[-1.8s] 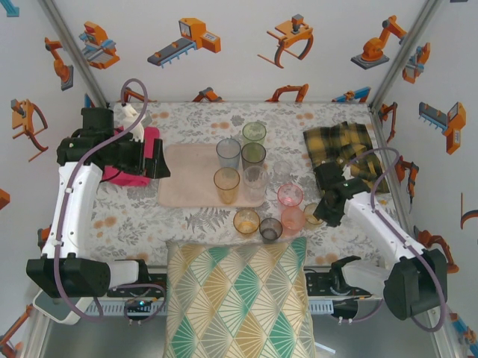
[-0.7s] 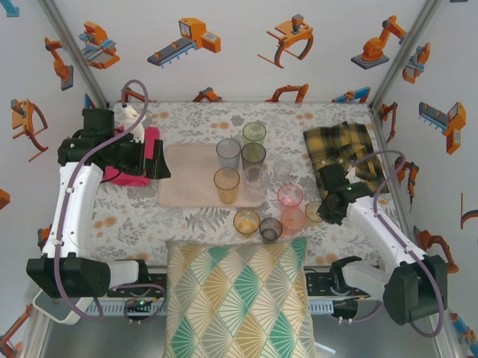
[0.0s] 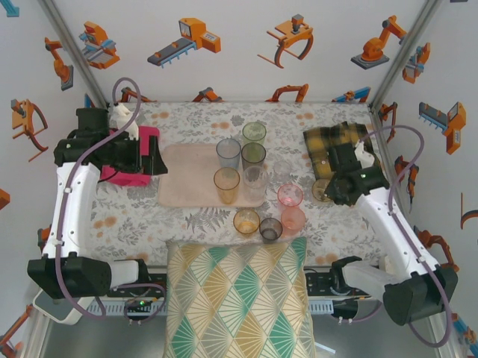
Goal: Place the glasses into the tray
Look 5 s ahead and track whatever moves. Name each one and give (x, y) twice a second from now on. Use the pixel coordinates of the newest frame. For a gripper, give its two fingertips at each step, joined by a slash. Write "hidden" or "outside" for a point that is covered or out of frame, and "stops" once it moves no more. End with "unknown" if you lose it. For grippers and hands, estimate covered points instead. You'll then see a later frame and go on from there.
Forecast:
small amber glass: (323, 191) (316, 164) (266, 133) (211, 143) (191, 170) (190, 177) (192, 183) (193, 186) (193, 187) (193, 190) (194, 193)
robot's left gripper: (141, 154)/(165, 156) (132, 152)/(157, 152) (121, 151)/(147, 148) (111, 151)/(137, 145) (105, 153)/(132, 144) stops
robot's right gripper: (342, 187)/(342, 187) (336, 158)/(336, 158) (284, 122)/(284, 122) (223, 128)/(223, 128) (201, 153)/(201, 153) (198, 162)/(198, 162) (200, 169)/(200, 169) (201, 171)/(201, 171) (201, 172)/(201, 172) (201, 174)/(201, 174) (201, 177)/(201, 177)

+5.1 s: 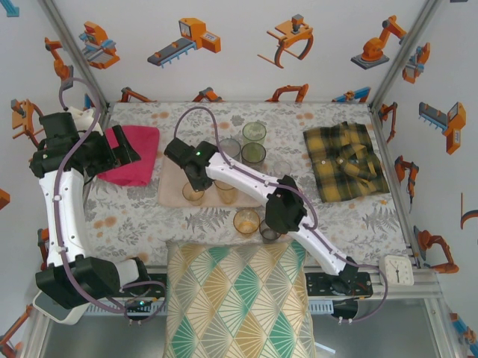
robot's left gripper: (106, 153)/(131, 145) (106, 153)/(132, 145) (106, 153)/(132, 145) (106, 154)/(132, 145) (106, 154)/(131, 145) (106, 154)/(131, 145) (112, 148)/(136, 139) (150, 149)/(172, 153) (204, 184)/(222, 199) (228, 192)/(245, 207) (239, 197)/(253, 209)
robot's right gripper: (201, 178)/(201, 178) (202, 177)/(203, 176) (201, 177)/(204, 176) (199, 176)/(204, 174) (197, 169)/(202, 167) (203, 143)/(210, 140) (299, 175)/(307, 175) (310, 197)/(317, 199) (335, 189)/(341, 193) stops

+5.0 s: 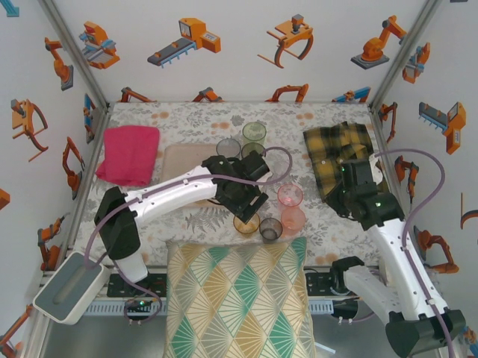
wide amber glass: (246, 223) (246, 223) (246, 223) (247, 225) (247, 225) (248, 225) (246, 228) (244, 225) (243, 220) (243, 216) (246, 211)
robot's left gripper: (239, 198)/(253, 209) (241, 202)/(253, 212) (243, 205)/(253, 213) (243, 206)/(252, 213) (242, 209)/(249, 215) (242, 210)/(248, 214) (242, 210)/(245, 212) (242, 206)/(244, 208) (243, 200)/(245, 202) (241, 198)/(243, 200) (246, 192)/(248, 194)

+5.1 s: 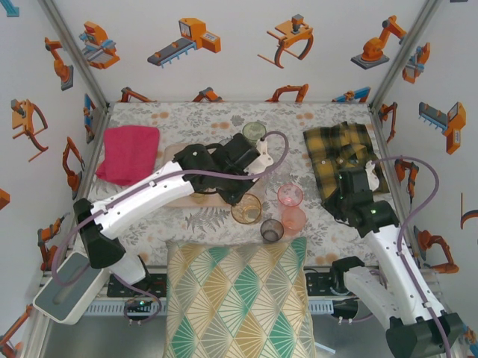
wide amber glass: (246, 210) (243, 186) (199, 148) (191, 161) (183, 173) (176, 185) stops
robot's left gripper: (247, 188)/(249, 190) (242, 166)/(244, 168) (189, 129)/(192, 131) (155, 162)/(158, 162) (159, 165)/(162, 165) (164, 171)/(166, 172) (163, 174)/(168, 175) (156, 171)/(168, 172) (185, 141)/(203, 150) (254, 180)/(265, 196) (271, 201)/(279, 215)
robot's right gripper: (333, 195)/(337, 199) (333, 195)/(337, 199) (332, 194)/(337, 198) (331, 188)/(335, 192) (331, 188)/(335, 191) (329, 186)/(334, 190) (329, 186)/(333, 189) (329, 186)/(334, 190) (330, 187)/(335, 191) (346, 196)/(350, 201) (350, 196)/(355, 202)

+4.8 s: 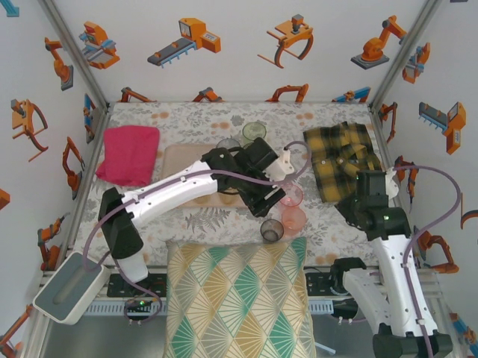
small smoky gray glass: (272, 231) (272, 231) (271, 231) (269, 231) (266, 231) (264, 224) (256, 207) (238, 174) (213, 151) (200, 145) (201, 153)
robot's left gripper: (266, 190)/(275, 205) (274, 204)/(281, 216) (274, 209)/(280, 218) (273, 213)/(277, 220) (272, 215)/(273, 217) (270, 210)/(271, 212) (268, 197)/(270, 200) (243, 155)/(245, 158) (202, 126)/(205, 128) (191, 129)/(194, 130) (195, 136)/(198, 137)
robot's right gripper: (349, 198)/(353, 203) (351, 197)/(355, 202) (360, 199)/(364, 205) (359, 200)/(364, 205) (359, 200)/(363, 206) (358, 198)/(363, 204) stops

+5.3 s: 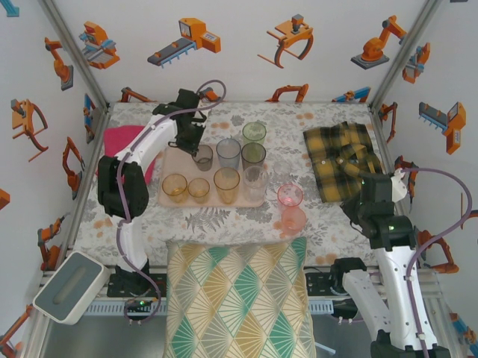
robot's left gripper: (197, 143)/(200, 144) (196, 147)/(199, 148) (195, 150)/(200, 151) (189, 147)/(203, 152) (188, 109)/(211, 120) (265, 162)/(278, 183) (288, 191)/(297, 205) (292, 203)/(299, 213) (292, 203)/(298, 212) stops
robot's right gripper: (356, 196)/(361, 201) (355, 195)/(359, 200) (354, 195)/(358, 201) (354, 195)/(358, 201) (354, 196)/(358, 201) (382, 188)/(388, 195) (387, 194)/(393, 201) (386, 198)/(392, 205) (385, 201)/(392, 208) (384, 204)/(390, 211) (383, 205)/(389, 212)

